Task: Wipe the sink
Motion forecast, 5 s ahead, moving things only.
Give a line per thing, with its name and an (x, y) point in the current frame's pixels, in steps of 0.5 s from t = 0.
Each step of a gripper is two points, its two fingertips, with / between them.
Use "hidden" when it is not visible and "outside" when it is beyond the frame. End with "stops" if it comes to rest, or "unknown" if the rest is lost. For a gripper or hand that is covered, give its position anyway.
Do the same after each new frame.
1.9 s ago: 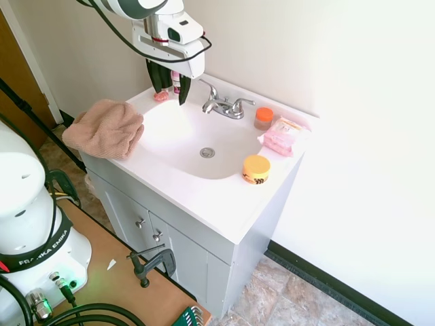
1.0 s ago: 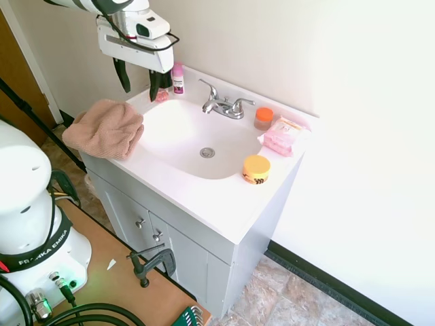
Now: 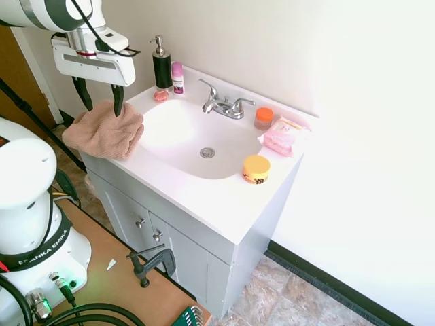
pinkish-brown towel: (105, 130) (105, 130) (105, 130) (106, 130) (106, 130) (108, 129) (122, 123) (142, 123) (156, 134) (171, 143) (189, 148)
gripper: (120, 113)/(94, 108) (113, 120)/(88, 115) (117, 127)/(92, 123) (117, 127)/(92, 123) (112, 128)/(96, 125) (110, 128)/(104, 127) (125, 118)/(122, 118) (146, 120)/(143, 120) (158, 133)/(155, 132) (177, 144)/(174, 143) (200, 150)/(197, 149)

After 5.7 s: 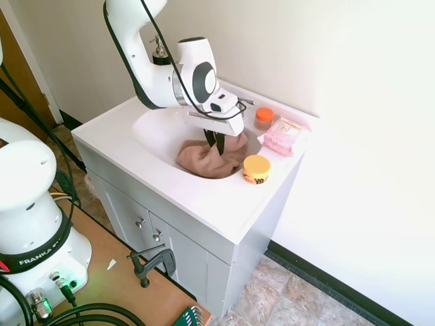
pinkish-brown towel: (213, 154) (218, 153) (225, 151) (215, 154) (204, 153) (192, 148) (175, 142) (165, 140) (152, 131) (139, 129) (128, 124)
gripper: (221, 150)/(218, 149) (229, 150)/(226, 149) (237, 146)/(234, 146) (226, 156)/(224, 156) (213, 155)/(210, 154) (197, 151)/(195, 150) (177, 143)/(174, 142) (162, 141)/(159, 140) (150, 131)/(147, 130) (136, 122)/(133, 121) (120, 114)/(117, 114)

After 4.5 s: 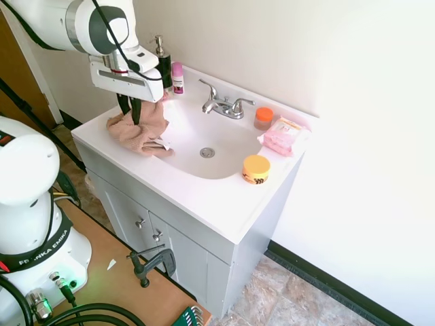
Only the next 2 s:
pinkish-brown towel: (139, 128) (127, 124) (117, 121) (111, 124) (111, 126)
gripper: (135, 122)/(132, 121) (119, 114)/(116, 113) (107, 111)/(104, 111) (100, 114)/(97, 114) (107, 115)/(94, 113)

